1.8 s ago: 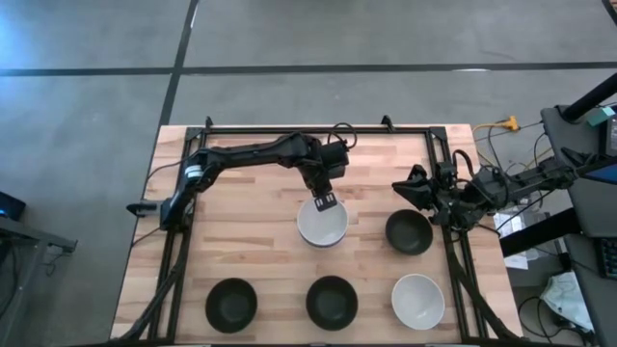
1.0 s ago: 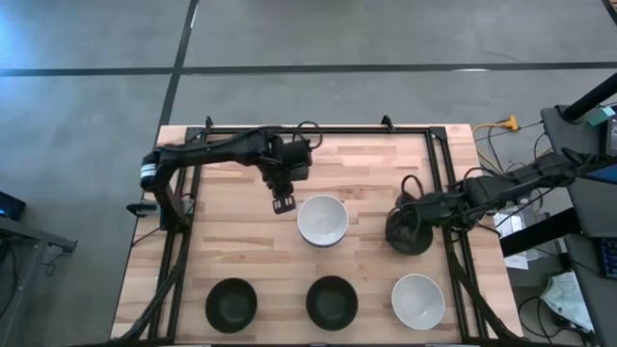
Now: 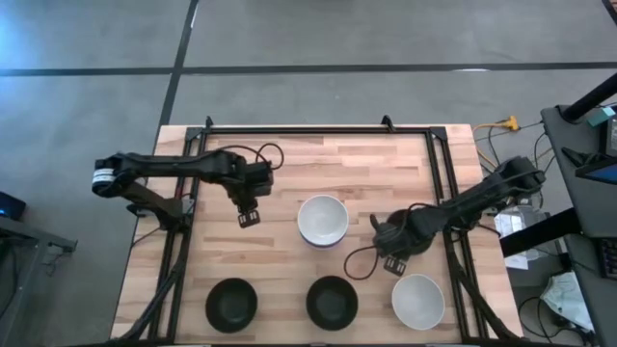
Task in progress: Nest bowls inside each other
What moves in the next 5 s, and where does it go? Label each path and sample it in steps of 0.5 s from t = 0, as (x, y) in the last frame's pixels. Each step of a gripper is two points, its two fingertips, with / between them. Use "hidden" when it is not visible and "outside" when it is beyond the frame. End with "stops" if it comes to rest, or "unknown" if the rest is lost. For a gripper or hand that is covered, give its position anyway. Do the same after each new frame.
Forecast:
black bowl: (409, 232) (367, 217) (331, 213) (318, 219) (321, 217) stops
robot's right gripper: (396, 254)/(396, 253) (370, 233)/(370, 233) (347, 237)/(347, 237) (335, 233)/(335, 233) (341, 233)/(341, 233) (342, 238)/(341, 237) (341, 234)/(337, 230) (343, 236)/(343, 236) stops

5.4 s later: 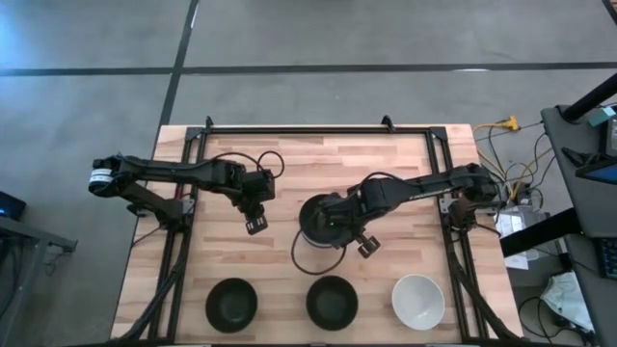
white bowl: (417, 302) (417, 302) (417, 302) (417, 302) (417, 306) (390, 276) (356, 242) (326, 227) (323, 217) stops
robot's left gripper: (263, 216)/(263, 216) (265, 215)/(265, 215) (265, 215)/(265, 215) (265, 215)/(265, 215) (265, 215)/(265, 215) (265, 215)/(265, 215) (265, 216)/(265, 216) (262, 230)/(262, 230) (221, 223)/(221, 223) (234, 212)/(234, 212) (233, 216)/(233, 216)
robot's right gripper: (341, 234)/(341, 234) (381, 236)/(379, 232) (404, 280)/(398, 269) (403, 284)/(399, 275) (402, 284)/(402, 284) (406, 263)/(406, 263) (351, 212)/(351, 211) (329, 205)/(329, 205) (328, 192)/(328, 192) (333, 196)/(333, 196) (331, 199)/(331, 199)

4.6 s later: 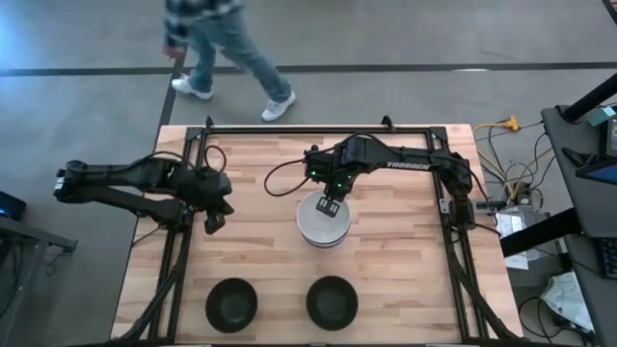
robot's left gripper: (234, 212)/(234, 212) (232, 217)/(232, 217) (232, 218)/(232, 218) (234, 219)/(234, 219) (236, 219)/(236, 219) (236, 219)/(236, 219) (237, 220)/(237, 220) (237, 219)/(237, 219) (237, 220)/(237, 220) (240, 222)/(240, 222) (252, 225)/(252, 225)
robot's right gripper: (332, 196)/(332, 196) (331, 200)/(331, 199) (326, 200)/(328, 197) (328, 194)/(330, 190) (332, 194)/(332, 194) (333, 196)/(333, 196) (318, 244)/(318, 244) (320, 241)/(320, 241) (357, 245)/(357, 245) (352, 289)/(353, 283) (348, 293)/(351, 286)

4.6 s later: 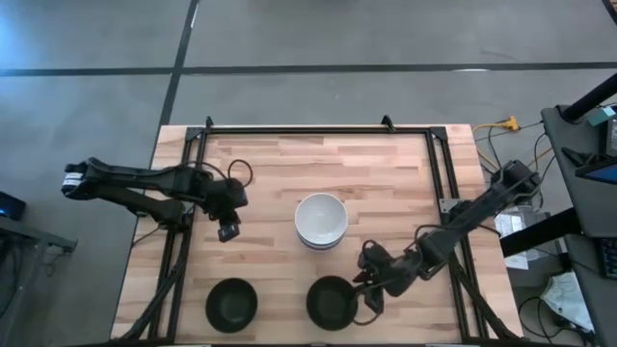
black bowl: (332, 303) (330, 304) (328, 306) (325, 307) (322, 310) (320, 316) (328, 300) (327, 240) (325, 205) (329, 212) (323, 219)
robot's left gripper: (241, 223)/(241, 223) (259, 224)/(259, 224) (277, 215)/(277, 215) (276, 217)/(276, 217) (274, 223)/(274, 223) stops
robot's right gripper: (350, 289)/(352, 281) (347, 294)/(351, 287) (350, 290)/(354, 284) (344, 294)/(347, 288) (341, 297)/(344, 292) (334, 305)/(336, 301) (338, 290)/(338, 290) (339, 225)/(339, 225) (337, 192)/(337, 191) (338, 195)/(338, 195) (329, 200)/(329, 200)

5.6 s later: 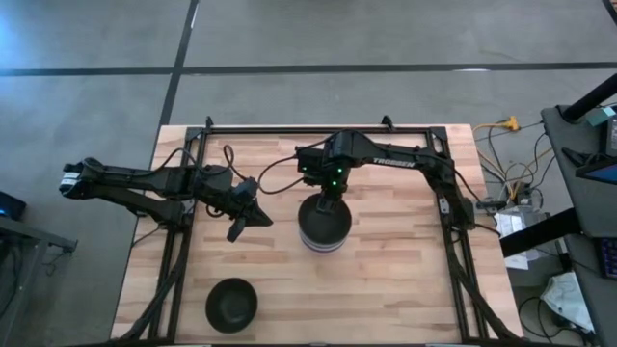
black bowl: (231, 306) (231, 306) (231, 306) (231, 306) (231, 306) (231, 306) (231, 306) (231, 306) (237, 305) (244, 304) (251, 303)
robot's left gripper: (272, 224)/(272, 224) (272, 224)/(272, 224) (273, 224)/(273, 224) (273, 224)/(273, 224) (273, 224)/(273, 224) (272, 226)/(272, 226) (263, 257)/(263, 257) (236, 260)/(235, 269) (235, 269)/(235, 280) (238, 285)/(238, 288) (255, 284)/(255, 285)
robot's right gripper: (330, 201)/(330, 200) (328, 203)/(331, 194) (327, 194)/(331, 186) (328, 190)/(328, 190) (331, 193)/(331, 192) (326, 189)/(326, 189) (347, 181)/(347, 181) (383, 174)/(383, 174) (396, 177)/(396, 177) (405, 176)/(405, 176) (412, 177)/(412, 177)

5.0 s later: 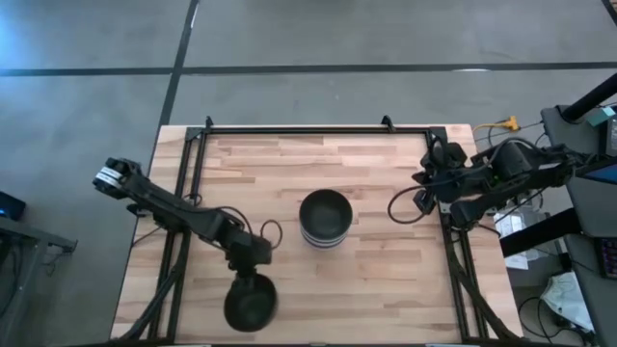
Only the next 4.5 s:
black bowl: (251, 303) (274, 275) (299, 238) (323, 204) (330, 203) (328, 210) (326, 211) (323, 210) (324, 212) (326, 215)
robot's left gripper: (255, 284)/(255, 285) (275, 259)/(275, 259) (297, 210)/(297, 210) (313, 187)/(313, 187) (318, 191)/(318, 191) (316, 200)/(316, 200) (314, 198)/(317, 201) (310, 187)/(316, 195) (312, 188)/(312, 189) (309, 192)/(309, 192)
robot's right gripper: (412, 177)/(412, 177) (411, 181)/(411, 181) (414, 180)/(414, 180) (417, 178)/(417, 178) (417, 178)/(417, 178) (418, 178)/(418, 178) (418, 178)/(418, 178) (416, 178)/(416, 178) (407, 183)/(407, 183) (403, 191)/(403, 191)

